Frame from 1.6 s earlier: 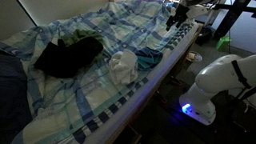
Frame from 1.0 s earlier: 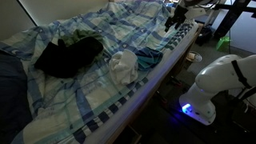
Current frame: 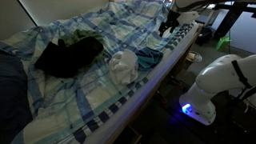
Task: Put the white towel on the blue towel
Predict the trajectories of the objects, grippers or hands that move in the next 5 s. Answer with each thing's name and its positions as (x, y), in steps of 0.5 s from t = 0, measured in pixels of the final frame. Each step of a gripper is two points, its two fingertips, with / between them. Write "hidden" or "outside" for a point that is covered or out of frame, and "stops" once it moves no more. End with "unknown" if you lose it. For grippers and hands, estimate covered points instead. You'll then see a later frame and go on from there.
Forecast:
gripper: (170, 32)/(161, 36) (168, 37)/(158, 40) (163, 44)/(153, 47) (160, 51)/(150, 54) (158, 59)/(148, 63) (155, 68)/(144, 72) (154, 68)/(143, 71) (144, 65)/(132, 64) (141, 62)/(129, 60) (142, 63)/(130, 60) (142, 67)/(130, 63)

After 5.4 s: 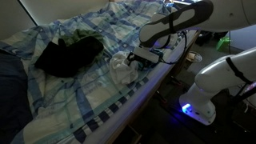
gripper: (141, 70)/(129, 65) (140, 74)/(129, 69) (139, 74)/(128, 69) (136, 75)/(126, 71) (132, 74)/(128, 72) (130, 73)/(128, 72) (133, 74)/(126, 71) (130, 73)/(128, 72) (129, 70)/(128, 69) (131, 68)/(125, 66) (130, 68)/(128, 67)

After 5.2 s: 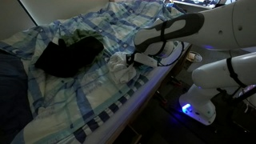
white towel: (122, 67) (123, 64) (125, 56) (132, 50) (139, 49) (143, 51) (144, 54) (146, 55) stops
gripper: (130, 68)/(128, 67) (130, 61)/(128, 60) (132, 52)/(130, 50) (139, 44)/(136, 43) (146, 43)/(144, 41) (151, 48)/(149, 47) (151, 55)/(149, 53) (156, 58)/(152, 56) (165, 60)/(154, 57) (172, 59)/(159, 56) (173, 56)/(160, 54)

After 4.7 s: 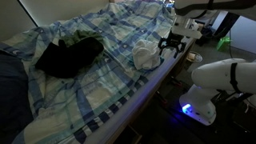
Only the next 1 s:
gripper: (173, 57)/(160, 54) (172, 56)/(159, 53) (168, 53)/(155, 50)

